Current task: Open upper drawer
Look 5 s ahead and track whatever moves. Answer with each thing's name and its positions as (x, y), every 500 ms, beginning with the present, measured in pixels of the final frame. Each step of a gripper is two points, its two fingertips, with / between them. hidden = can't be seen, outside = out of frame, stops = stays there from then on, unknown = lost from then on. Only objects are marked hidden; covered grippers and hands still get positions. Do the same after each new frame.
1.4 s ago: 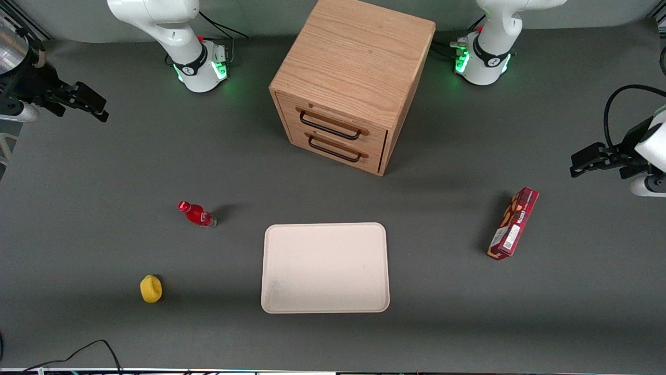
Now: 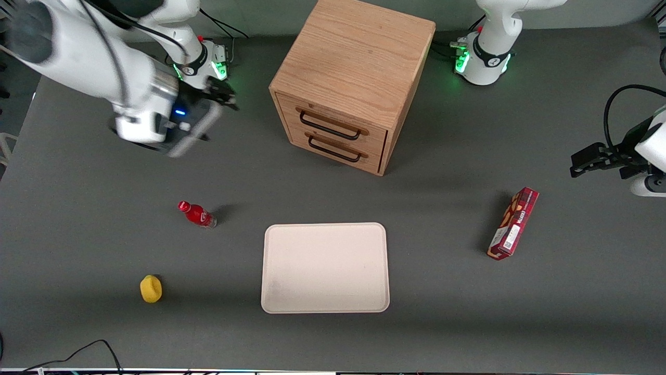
wooden upper drawer with black handle: (349, 81) (349, 81) (349, 81) (349, 81) (344, 92) (332, 120) (321, 144) (314, 160) stops
gripper: (209, 137)/(236, 109) (285, 158)/(304, 129) (316, 155)/(333, 126) (327, 157)/(342, 130) (322, 172)/(338, 145) (304, 204)/(323, 179) (287, 225)/(307, 200) (267, 246)/(287, 220) (248, 250)/(271, 220) (177, 176)/(216, 155) (77, 101)/(121, 96)

